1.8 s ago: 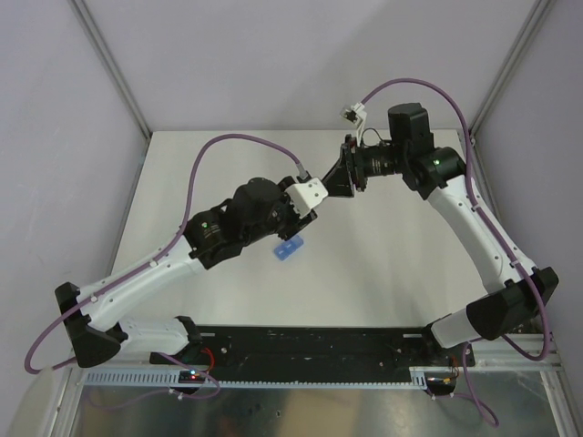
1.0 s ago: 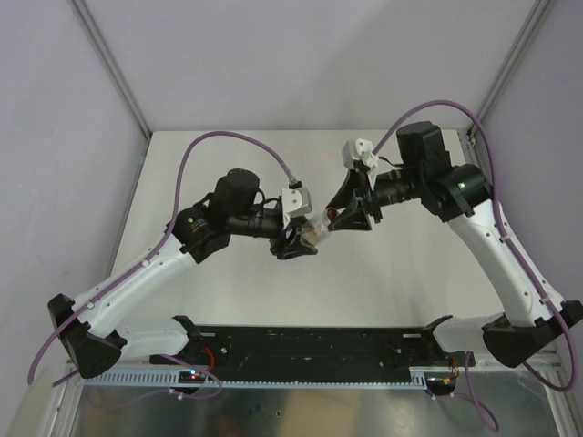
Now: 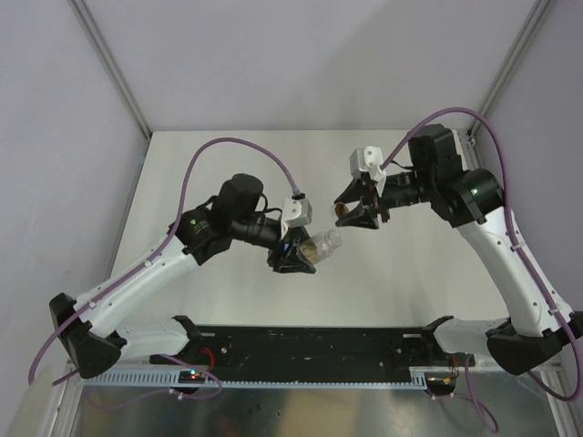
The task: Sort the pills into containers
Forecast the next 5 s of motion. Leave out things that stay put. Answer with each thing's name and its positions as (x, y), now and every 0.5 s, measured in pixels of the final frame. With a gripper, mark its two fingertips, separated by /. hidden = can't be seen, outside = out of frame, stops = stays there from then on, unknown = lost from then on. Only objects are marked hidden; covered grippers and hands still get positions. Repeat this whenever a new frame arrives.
clear pill bottle: (321, 245) (310, 234) (300, 227) (295, 228) (294, 229) (293, 225) (291, 197) (296, 184) (299, 184) stops
small amber bottle cap: (341, 209) hidden hidden hidden hidden (355, 230) stops
robot's left gripper: (316, 251)/(315, 269) (304, 237)/(307, 257) (291, 228)/(297, 247) (285, 229)/(292, 248) (284, 230)/(291, 248) (282, 228)/(290, 247) (279, 203)/(289, 218) (292, 194)/(302, 208) stops
robot's right gripper: (336, 221)/(335, 204) (342, 204)/(345, 190) (345, 220)/(352, 212) (350, 230)/(358, 224) (351, 233)/(364, 224) (349, 231)/(366, 219) (334, 201)/(348, 183) (322, 201)/(327, 180) (307, 188)/(314, 166) (298, 193)/(307, 177) (298, 193)/(303, 184)

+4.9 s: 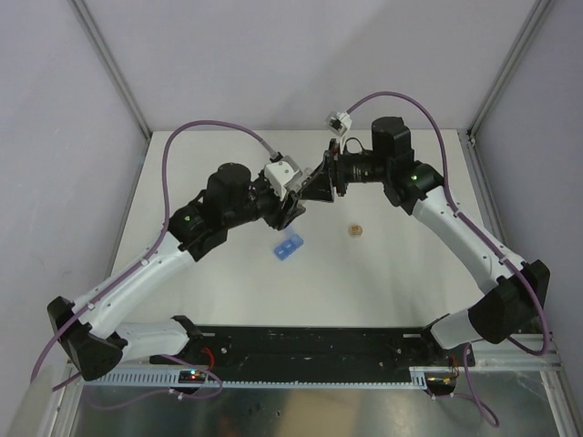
clear pill bottle: (302, 183) (308, 176) (314, 161) (313, 158) (315, 157) (316, 157) (318, 157) (318, 157) (318, 157) stops
robot's left gripper: (293, 194)/(305, 209) (290, 180)/(309, 204) (290, 160)/(315, 189) (293, 158)/(319, 185) (296, 157)/(318, 181) (297, 158)/(319, 180) (300, 159)/(318, 178) (300, 159)/(320, 179) (305, 160)/(320, 175) (308, 162)/(322, 177) (308, 165)/(322, 181)
robot's right gripper: (298, 193)/(302, 184) (305, 180)/(311, 173) (314, 161)/(318, 160) (315, 157)/(317, 157) (317, 156)/(319, 157) (317, 156)/(319, 158) (319, 155)/(320, 156) (319, 157)/(320, 158) (319, 157)/(320, 159) stops

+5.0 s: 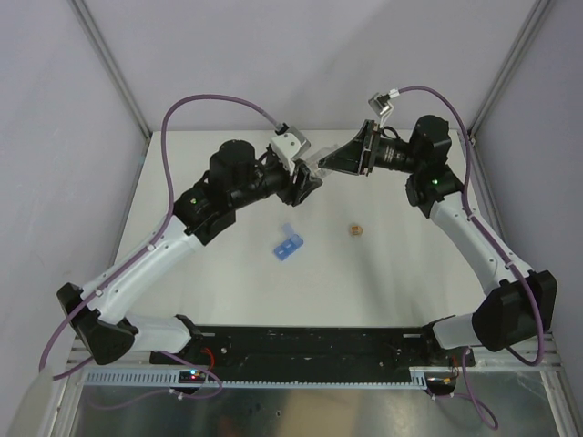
clear pill bottle: (320, 161) (308, 172) (278, 191) (265, 203) stops
robot's left gripper: (308, 165)/(321, 181) (293, 174)/(307, 190) (263, 193)/(277, 208) (252, 205)/(266, 220) (250, 206)/(263, 220) (252, 207)/(265, 222) stops
robot's right gripper: (320, 161)/(324, 162) (330, 164)/(339, 159) (332, 182)/(351, 166) (320, 205)/(339, 187) (303, 223)/(317, 205) (288, 223)/(299, 206) (282, 230)/(292, 214) (281, 234)/(289, 222) (285, 234)/(289, 227) (289, 234)/(292, 230) (292, 236)/(294, 233)

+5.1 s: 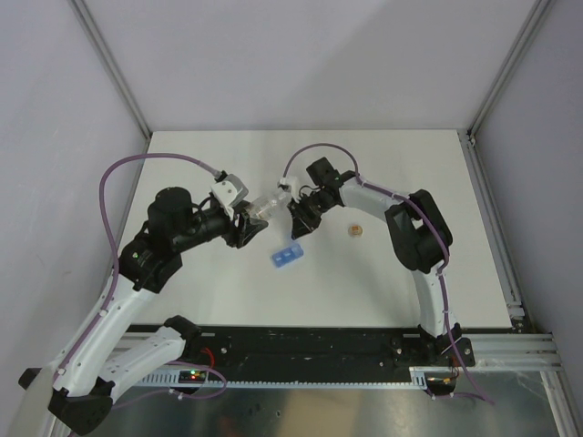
clear pill bottle: (266, 205) (266, 205) (267, 205) (270, 205) (273, 207) (274, 207) (275, 208) (274, 209) (273, 210) (272, 212) (275, 235)
blue pill organizer: (287, 255) (285, 252) (291, 250) (298, 247) (305, 247) (307, 247) (308, 251) (305, 254) (302, 256) stops
robot's left gripper: (255, 207)/(267, 222) (255, 207)/(267, 222) (255, 207)/(268, 222) (256, 207)/(268, 222) (259, 209)/(271, 224) (260, 209)/(272, 224) (261, 211)/(273, 225) (260, 211)/(272, 225) (259, 212)/(271, 226) (258, 214)/(270, 228) (261, 235)/(271, 250)
robot's right gripper: (293, 237)/(294, 235) (297, 236)/(297, 235) (304, 236)/(304, 236) (312, 237)/(312, 237) (320, 236)/(320, 236) (322, 237)/(322, 237) (326, 242)/(326, 242) (320, 247)/(321, 246) (316, 252)/(319, 250) (312, 258)/(315, 255) (313, 255)/(322, 246)

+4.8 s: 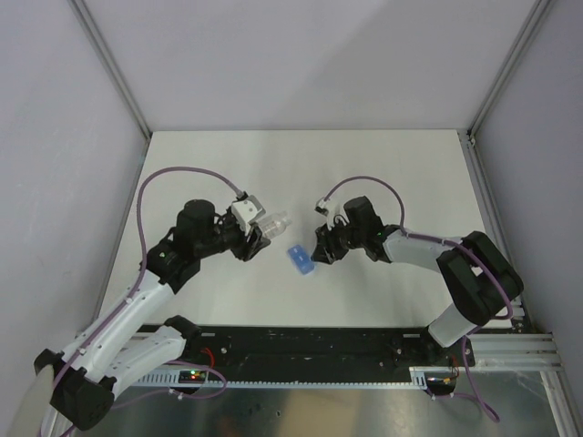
clear pill bottle: (272, 225) (281, 255) (290, 260) (291, 260) (291, 260) (291, 260) (291, 260) (291, 260) (292, 255) (295, 249) (298, 242)
blue pill organizer: (301, 259) (302, 259) (303, 259) (303, 259) (303, 259) (303, 259) (305, 260) (307, 256) (313, 249) stops
robot's left gripper: (259, 226)/(269, 240) (268, 253)/(276, 269) (276, 259)/(284, 274) (279, 258)/(286, 274) (279, 258)/(285, 274) (279, 258)/(285, 274) (278, 258)/(285, 274) (278, 257)/(285, 273) (278, 257)/(284, 273) (282, 246)/(290, 260) (285, 242)/(294, 256)
robot's right gripper: (312, 257)/(318, 251) (321, 245)/(333, 232) (349, 226)/(363, 214) (336, 241)/(347, 228) (314, 252)/(322, 240) (312, 259)/(316, 253) (315, 255)/(316, 254) (319, 250)/(319, 250) (326, 242)/(327, 242) (328, 242)/(329, 242) (326, 248)/(329, 246)

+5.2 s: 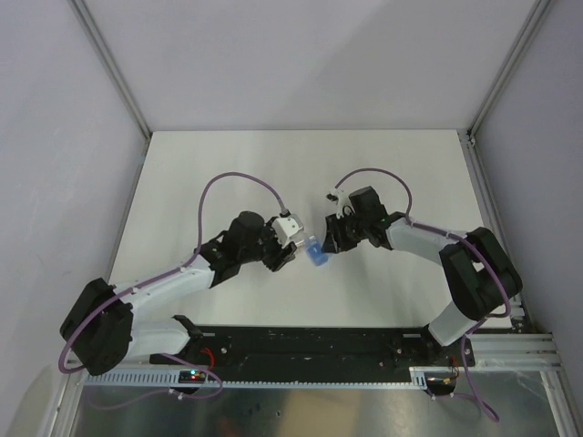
robot's left gripper: (285, 242)/(294, 256) (286, 245)/(295, 259) (286, 251)/(294, 266) (290, 260)/(297, 275) (290, 258)/(298, 272) (291, 258)/(299, 272) (289, 257)/(297, 271) (289, 258)/(297, 272) (290, 256)/(298, 270) (291, 250)/(298, 265) (290, 251)/(297, 266)
robot's right gripper: (322, 250)/(328, 247) (321, 251)/(326, 249) (325, 242)/(337, 237) (348, 215)/(365, 208) (362, 205)/(385, 198) stops

